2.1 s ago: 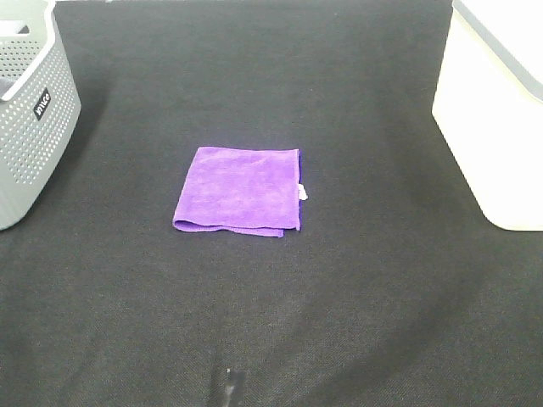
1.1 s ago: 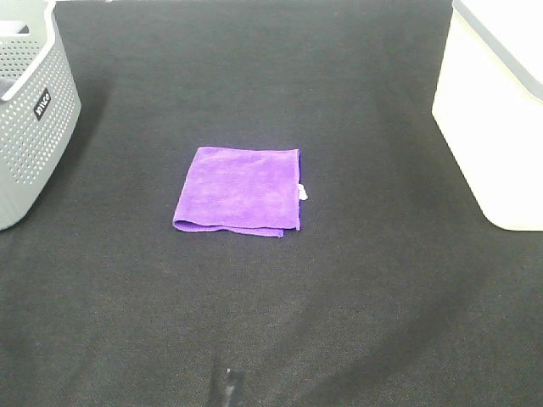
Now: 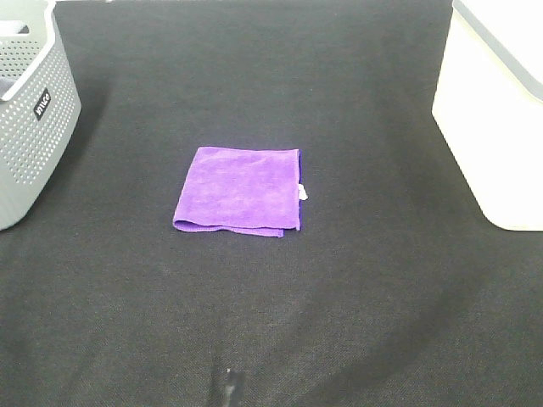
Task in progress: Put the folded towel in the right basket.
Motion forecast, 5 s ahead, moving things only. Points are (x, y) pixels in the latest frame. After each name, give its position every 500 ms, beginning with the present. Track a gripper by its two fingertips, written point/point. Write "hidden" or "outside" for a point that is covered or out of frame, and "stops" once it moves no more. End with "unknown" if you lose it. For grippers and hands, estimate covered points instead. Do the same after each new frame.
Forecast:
folded purple towel: (240, 191) (240, 191) (240, 191) (240, 191) (240, 191) (240, 191) (240, 191) (240, 191) (240, 191) (238, 192) (239, 155)
black robot gripper: outside outside outside outside outside outside (282, 131)/(339, 160) (278, 158)/(331, 182) (277, 168)/(329, 189) (233, 165)/(287, 179) (227, 139)/(259, 144)

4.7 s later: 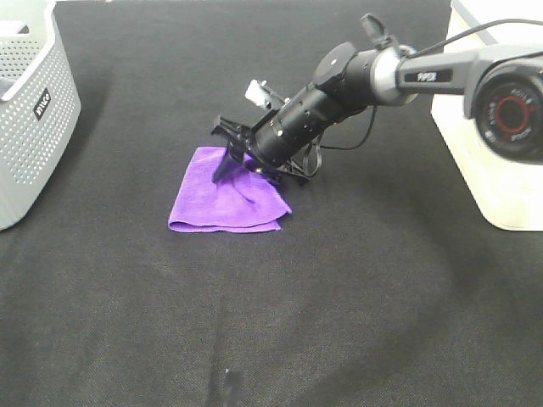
folded purple towel: (228, 193) (249, 122) hidden hidden hidden hidden hidden hidden hidden hidden hidden
black robot gripper: (214, 181)/(260, 184) (239, 104)/(258, 108) outside outside outside outside outside outside outside outside outside

